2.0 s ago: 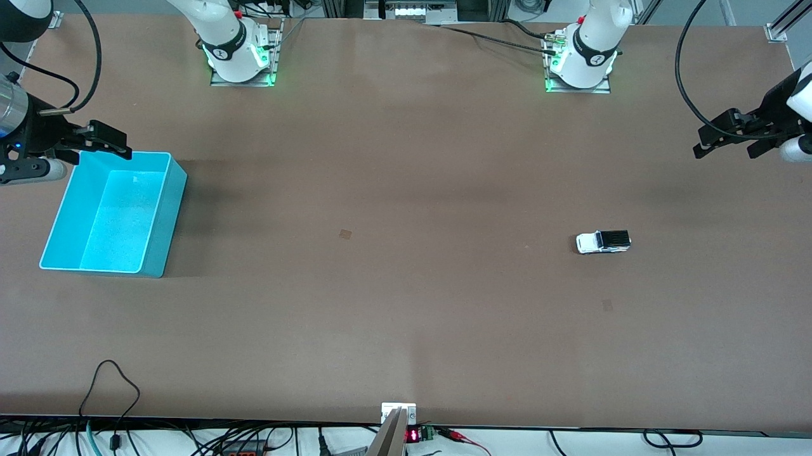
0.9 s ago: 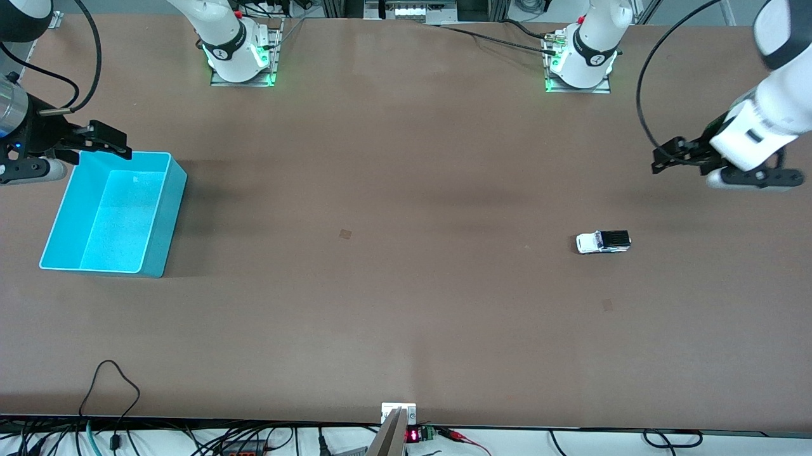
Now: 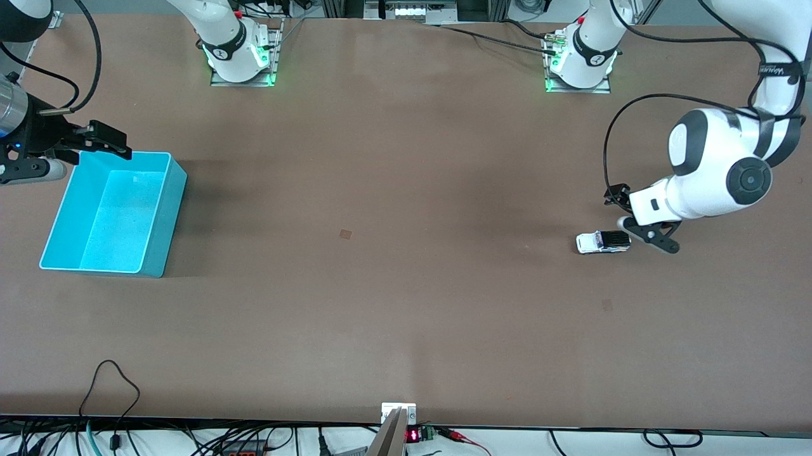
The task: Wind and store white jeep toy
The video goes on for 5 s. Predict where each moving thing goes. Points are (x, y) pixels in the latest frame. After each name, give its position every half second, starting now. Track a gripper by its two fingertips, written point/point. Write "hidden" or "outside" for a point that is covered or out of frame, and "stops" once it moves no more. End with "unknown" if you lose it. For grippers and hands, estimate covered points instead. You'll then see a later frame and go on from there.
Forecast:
robot's left gripper: (607, 202)/(639, 218) (609, 213)/(629, 243) (610, 226)/(619, 259) (611, 227)/(616, 260) (610, 228)/(614, 260) (611, 232)/(613, 258) (611, 236)/(612, 255) (613, 237)/(615, 254) stops

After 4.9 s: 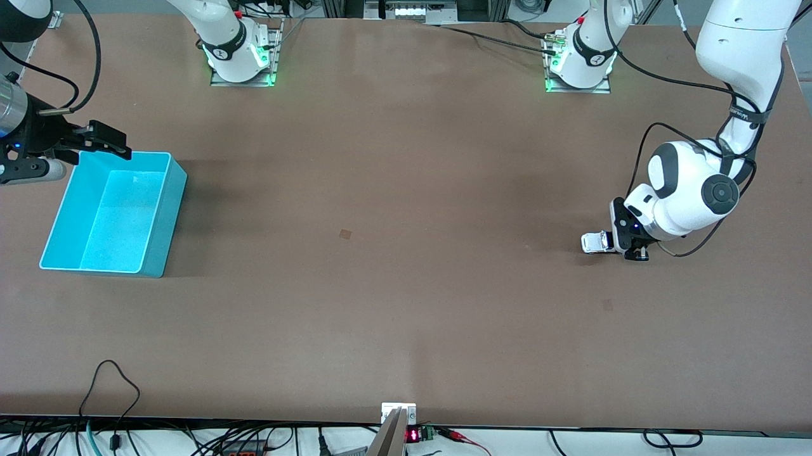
white jeep toy: (608, 242) (609, 242) (620, 242) (633, 241) (648, 240) (662, 240) (654, 239) (628, 239) (602, 239) (548, 239) (471, 238)
robot's left gripper: (615, 234)/(618, 251) (616, 234)/(619, 251) (627, 233)/(631, 250) (640, 232)/(644, 249) (654, 232)/(657, 249) (667, 232)/(670, 249) (681, 232)/(684, 249) (674, 226)/(676, 250) (689, 214)/(691, 248) (680, 215)/(679, 250) (652, 217)/(655, 253)

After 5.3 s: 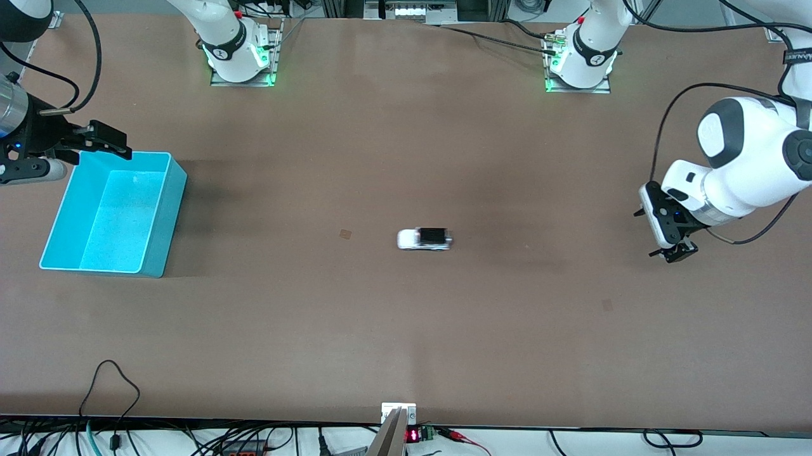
white jeep toy: (424, 238) (348, 238) (282, 237) (246, 237) (240, 237) (239, 237) stops
robot's left gripper: (637, 216)/(652, 253) (635, 226)/(669, 255) (657, 225)/(699, 243) (672, 215)/(717, 221) (701, 187)/(748, 184) (708, 168)/(756, 165) (709, 162)/(757, 159) (708, 159)/(758, 158) (704, 157)/(753, 156) stops
robot's right gripper: (80, 160)/(128, 155) (80, 160)/(127, 155) (84, 161)/(131, 157) (122, 173)/(167, 165) (145, 190)/(186, 175) (201, 217)/(227, 186) (228, 229)/(239, 195) (234, 241)/(239, 209) (242, 249)/(246, 219) (246, 247)/(248, 228) (241, 249)/(245, 232)

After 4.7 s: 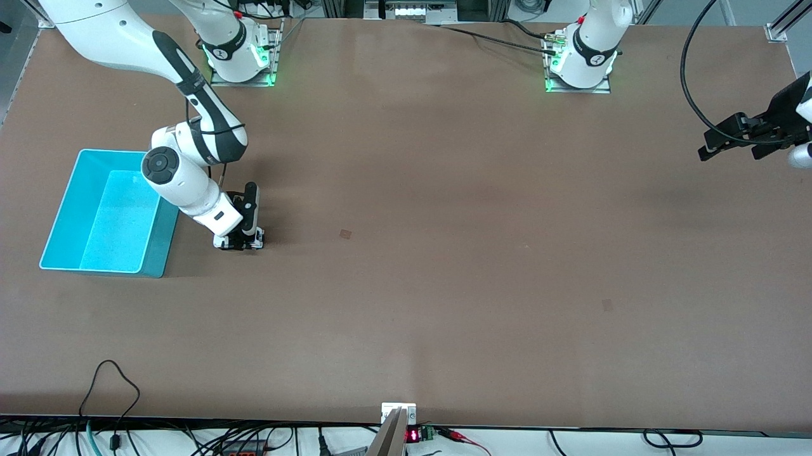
white jeep toy: (239, 237) (220, 236) (154, 220) (109, 207) (122, 200) (135, 194) (140, 194) stops
robot's right gripper: (246, 246)/(248, 230) (224, 245)/(231, 228) (141, 228)/(160, 214) (96, 211)/(117, 204) (114, 205)/(134, 204) (125, 202)/(143, 202) (120, 201)/(146, 202) (101, 207)/(136, 209) (63, 202)/(106, 201) (68, 179)/(115, 175) (74, 164)/(124, 156)

